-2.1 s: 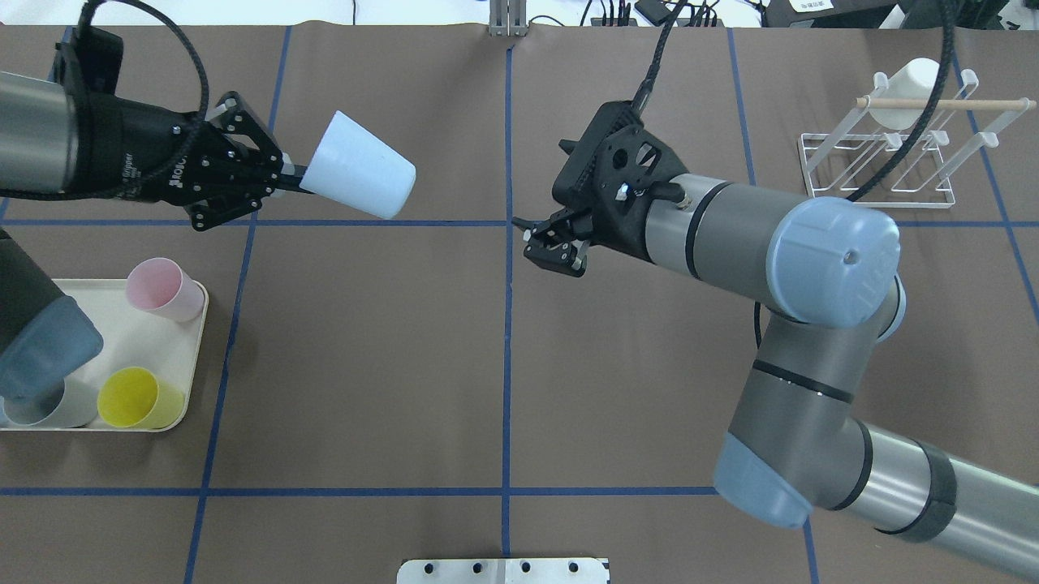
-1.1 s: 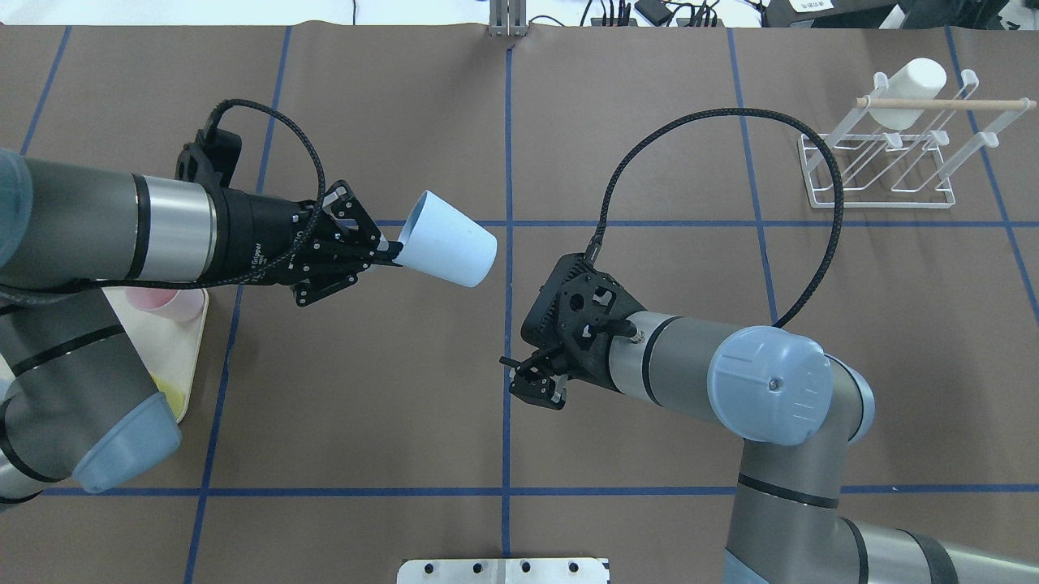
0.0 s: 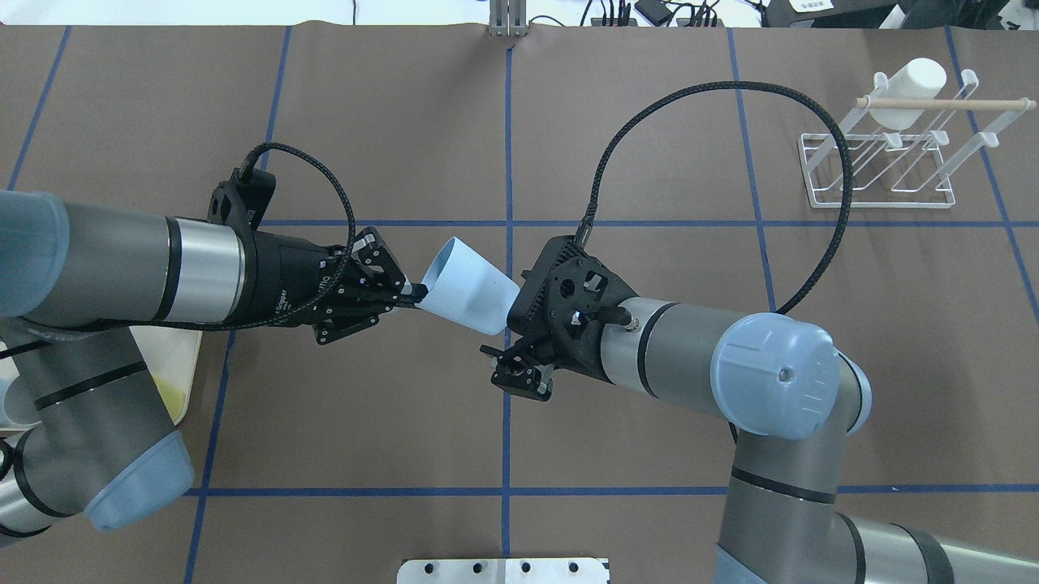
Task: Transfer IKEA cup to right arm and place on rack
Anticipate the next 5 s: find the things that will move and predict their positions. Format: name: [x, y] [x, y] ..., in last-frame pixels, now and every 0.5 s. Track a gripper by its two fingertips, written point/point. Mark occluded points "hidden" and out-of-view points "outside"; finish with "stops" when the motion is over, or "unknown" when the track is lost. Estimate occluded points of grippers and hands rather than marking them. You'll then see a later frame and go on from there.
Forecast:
light blue cup: [469, 289] [474, 299] [478, 304] [479, 304] [479, 300] [482, 294] [487, 291] [522, 275] [642, 173] [762, 70] [870, 38]
robot's left gripper: [423, 294]/[424, 293] [432, 310]/[433, 309] [436, 316]/[437, 315] [437, 316]/[438, 315] [437, 316]/[438, 315] [441, 321]/[443, 318] [402, 321]/[443, 282] [312, 276]/[358, 240] [243, 270]/[289, 257] [237, 272]/[284, 262] [238, 273]/[284, 264]
robot's right gripper: [488, 350]/[525, 282] [485, 348]/[521, 279] [478, 346]/[515, 275] [477, 345]/[512, 275] [477, 336]/[506, 280] [482, 334]/[510, 279] [488, 334]/[515, 280] [517, 329]/[545, 275] [598, 215]/[632, 167] [766, 111]/[795, 56] [892, 64]/[901, 7]

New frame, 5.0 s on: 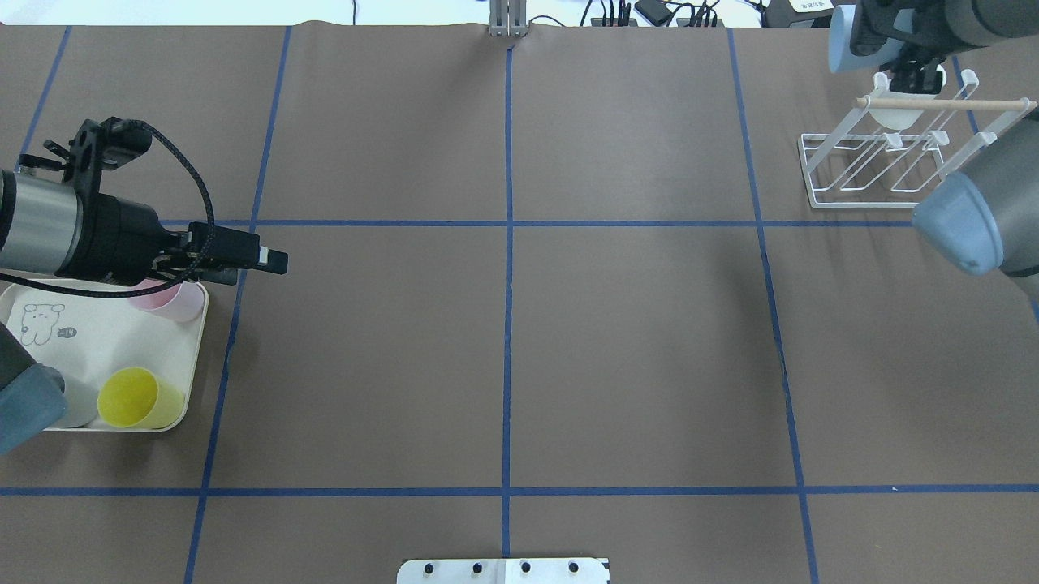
light blue cup: [865, 39] [938, 27] [984, 37] [1019, 48] [1019, 44] [1015, 44] [1011, 46] [1007, 48] [1001, 55] [993, 65] [988, 70]
robot's right gripper: [884, 67]/[895, 10] [1000, 39]/outside outside outside outside/[1032, 9] outside outside outside outside/[1024, 9] outside/[1021, 22] outside/[1015, 27]

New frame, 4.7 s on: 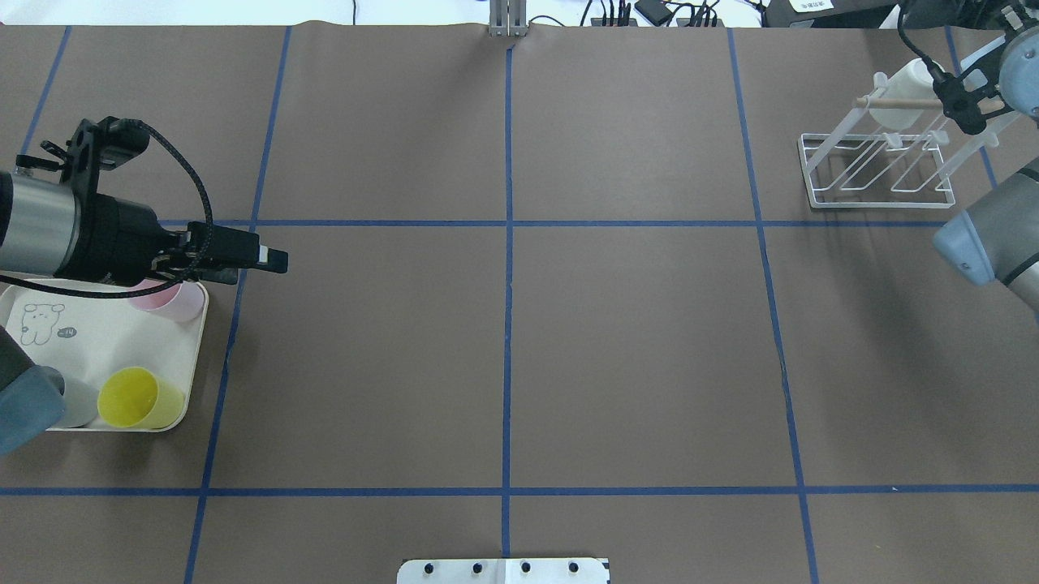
light blue cup: [990, 68] [987, 71] [983, 75] [978, 80] [975, 85] [972, 88] [966, 93] [961, 96] stops
robot's left gripper: [238, 273]/[284, 263] [238, 273]/[284, 263] [239, 273]/[285, 263] [239, 273]/[285, 263] [239, 273]/[285, 263] [239, 273]/[284, 263] [239, 273]/[284, 263] [238, 272]/[284, 263] [233, 273]/[278, 265] [135, 241]/[180, 253] [40, 219]/[93, 245]
robot's right gripper: outside/[1016, 26] outside/[1015, 27] [1037, 65]/[1011, 30] [1037, 68]/[1009, 33] [1034, 71]/[1006, 36] [1030, 74]/[1001, 40] [1033, 81]/[993, 34] [1031, 78]/[991, 30] [1008, 55]/outside [959, 90]/[968, 18] [882, 133]/[928, 72]

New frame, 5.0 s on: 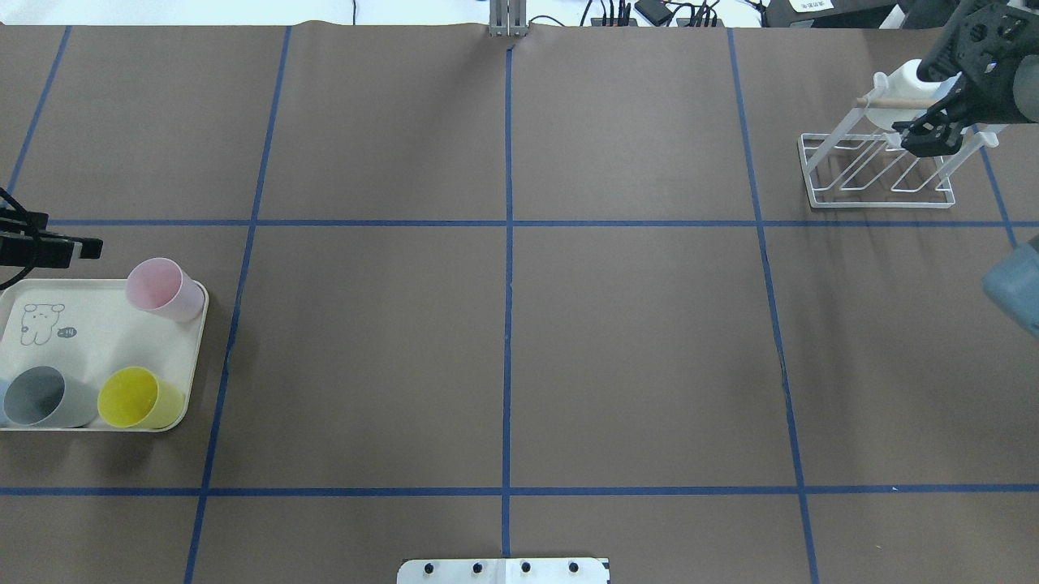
pink cup: [164, 290] [164, 290] [164, 290] [164, 290] [164, 290] [165, 291] [166, 292] [160, 275] [172, 236] [260, 210] [359, 234]
robot's left gripper: [42, 220]/[94, 246] [51, 211]/[104, 235] [82, 225]/[134, 245] [101, 250]/[142, 268] [124, 265]/[147, 276] [135, 270]/[141, 273] [137, 272]/[139, 273] [128, 263]/[129, 264] [140, 210]/[141, 209] [214, 194]/[215, 193] [319, 229]/[320, 228]
robot's right gripper: [888, 131]/[933, 69] [789, 179]/[828, 127] [743, 203]/[774, 148] [738, 206]/[768, 151] [738, 208]/[768, 152] [739, 211]/[768, 155] [738, 212]/[767, 156] [725, 223]/[752, 165] [670, 253]/[691, 191] [566, 290]/[589, 224] [498, 324]/[523, 254]

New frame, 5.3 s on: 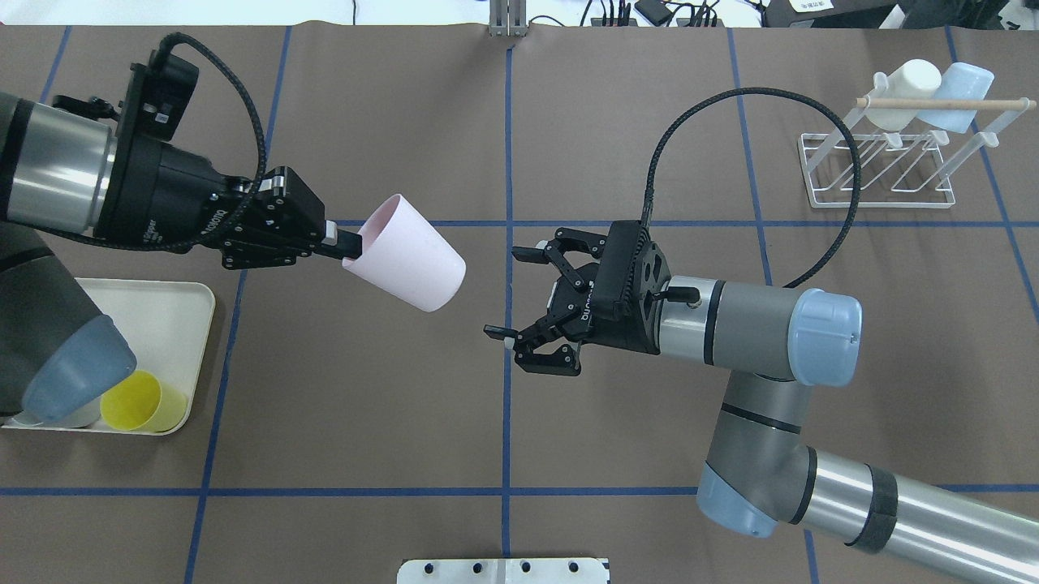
pink cup: [404, 255] [441, 266] [461, 275] [466, 278] [467, 279] [466, 283] [464, 284] [467, 284] [486, 262] [536, 196] [586, 130]
robot's left gripper: [359, 250]/[360, 249] [402, 263]/[403, 262] [419, 269]/[420, 268] [423, 272]/[424, 271] [422, 273]/[424, 272] [422, 273]/[424, 272] [418, 276]/[431, 268] [367, 259]/[413, 231] [309, 235]/[354, 211] [285, 236]/[328, 219] [281, 236]/[325, 220]
robot's right gripper: [488, 328]/[513, 257] [480, 342]/[504, 267] [476, 347]/[500, 271] [476, 348]/[499, 271] [475, 348]/[498, 271] [472, 337]/[489, 280] [472, 336]/[489, 279] [477, 333]/[494, 279] [480, 328]/[497, 273] [505, 280]/[528, 231] [579, 183]/[609, 142]

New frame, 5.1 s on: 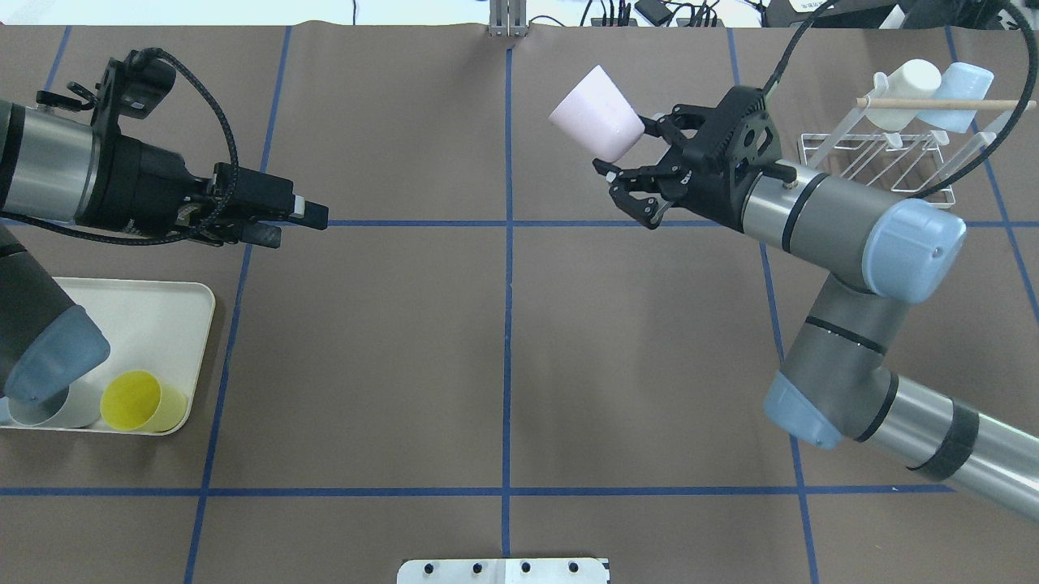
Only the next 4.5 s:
pink cup: [597, 115] [660, 58] [745, 23] [870, 13] [879, 17] [894, 33] [909, 44] [902, 61] [898, 72] [893, 78]
robot's right gripper: [598, 162]/[629, 123] [699, 81]/[735, 42] [807, 60]/[837, 12] [912, 39]/outside [930, 34]/outside [951, 37]/outside [961, 44]/[938, 6] [948, 61]/[924, 25] [945, 74]/[920, 39] [939, 77]/[914, 43]

